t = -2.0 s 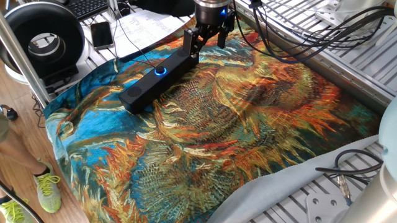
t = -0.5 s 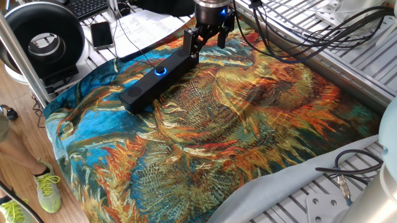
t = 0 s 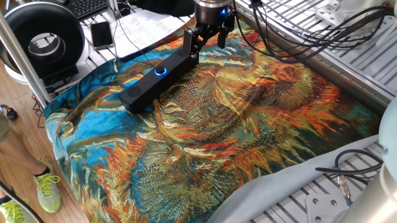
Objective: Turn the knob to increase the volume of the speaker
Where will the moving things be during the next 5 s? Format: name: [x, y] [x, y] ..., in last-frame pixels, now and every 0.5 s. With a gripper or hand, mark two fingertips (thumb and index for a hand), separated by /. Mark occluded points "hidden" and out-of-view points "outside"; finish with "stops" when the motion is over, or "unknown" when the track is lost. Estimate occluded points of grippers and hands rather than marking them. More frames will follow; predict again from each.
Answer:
gripper: [197, 63]/[220, 49] [197, 63]/[220, 49] [204, 58]/[205, 57] [196, 52]/[197, 52] [193, 52]/[193, 51] [193, 49]/[194, 49] [195, 50]/[196, 50] [195, 49]/[196, 49] [196, 49]/[196, 49] [193, 48]/[193, 48] [192, 51]/[195, 50]

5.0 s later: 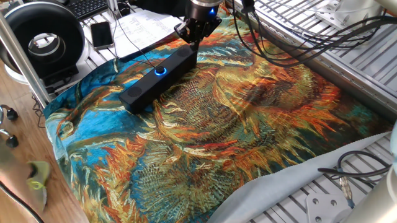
black smartphone with audio cable: hidden hidden hidden hidden hidden hidden [31, 126] [59, 119] [77, 114] stops
human hand: outside outside outside outside outside outside [25, 126]/[43, 129] [57, 115]/[73, 122] [30, 122]/[45, 129] outside outside
gripper: [192, 50]/[195, 50] [188, 53]/[192, 51] [175, 52]/[181, 50] [161, 49]/[170, 45] [159, 48]/[167, 44] [157, 49]/[166, 46] [157, 51]/[166, 47] [157, 53]/[167, 48] [157, 53]/[166, 49] [153, 60]/[165, 54] [153, 62]/[164, 56]

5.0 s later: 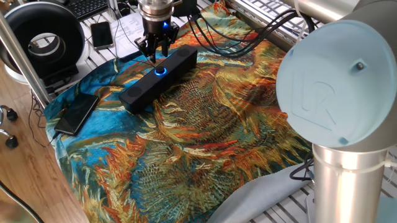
gripper: [153, 62]/[164, 56] [154, 65]/[165, 59] [154, 68]/[165, 62] [155, 69]/[166, 63] [154, 71]/[164, 65] [154, 72]/[164, 66] [154, 73]/[164, 67] [155, 73]/[164, 68] [156, 73]/[164, 69] stops

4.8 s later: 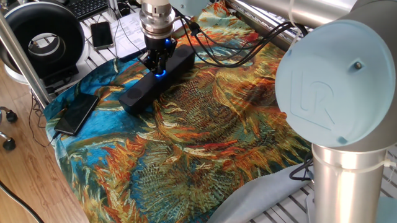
gripper: [155, 74]/[161, 70] [156, 74]/[161, 69] [155, 74]/[161, 70] [159, 75]/[164, 70] [160, 76]/[167, 68] [161, 77]/[168, 69] [165, 79]/[170, 71] [166, 77]/[171, 68] [163, 77]/[169, 68] [161, 75]/[167, 66] [159, 75]/[165, 66]

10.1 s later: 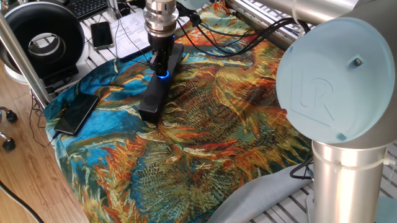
black bar speaker with blue-lit knob: [161, 82] [162, 82] [163, 82] [164, 81] [167, 79] [167, 79] [171, 78] [174, 76] stops
gripper: [160, 75]/[164, 70] [162, 75]/[165, 70] [163, 75]/[165, 70] [164, 74]/[166, 69] [166, 73]/[167, 68] [167, 73]/[169, 68] [172, 72]/[173, 63] [176, 73]/[175, 55] [178, 72]/[179, 62] [179, 68]/[181, 60] [182, 66]/[185, 58]

